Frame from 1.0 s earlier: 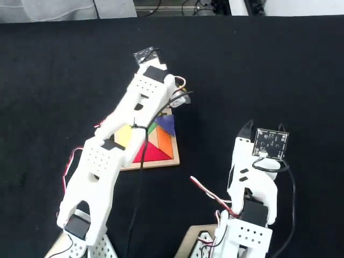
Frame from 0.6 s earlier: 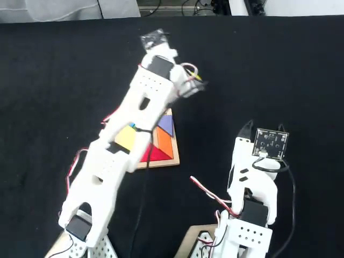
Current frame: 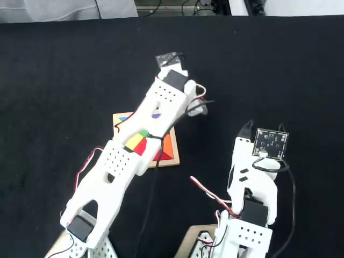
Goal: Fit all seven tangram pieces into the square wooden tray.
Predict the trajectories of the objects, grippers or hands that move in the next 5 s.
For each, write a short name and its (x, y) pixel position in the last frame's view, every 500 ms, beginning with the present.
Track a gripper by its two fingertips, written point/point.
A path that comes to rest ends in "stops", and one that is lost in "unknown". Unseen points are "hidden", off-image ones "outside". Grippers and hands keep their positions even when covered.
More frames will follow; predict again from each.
left gripper: (168, 118)/(172, 119) (125, 78)/(129, 79) (81, 39)/(86, 39) (18, 9)/(21, 8) (0, 5)/(0, 4) outside (0, 109)/(1, 109) (0, 97)/(0, 97) (43, 95)/(47, 95) (61, 104)/(64, 104) (80, 142)/(85, 142)
right gripper: (252, 120)/(282, 124) (252, 120)/(282, 124) (252, 120)/(282, 124) (249, 120)/(278, 123) (248, 121)/(276, 124) stops

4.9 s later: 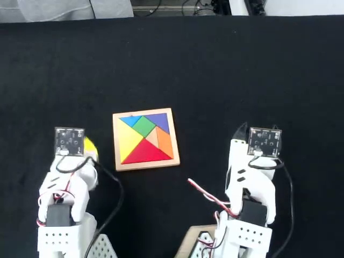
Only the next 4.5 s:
left gripper: (80, 136)/(85, 137) (80, 166)/(83, 166) (80, 166)/(83, 166) (80, 166)/(83, 166) (80, 166)/(83, 166) (78, 166)/(82, 164) (78, 161)/(81, 159) (80, 166)/(84, 164) stops
right gripper: (246, 122)/(275, 125) (241, 121)/(270, 123) (213, 132)/(239, 130) (216, 154)/(229, 152) (219, 166)/(226, 166) (222, 168)/(226, 170) (215, 168)/(220, 170) (218, 167)/(224, 166) stops

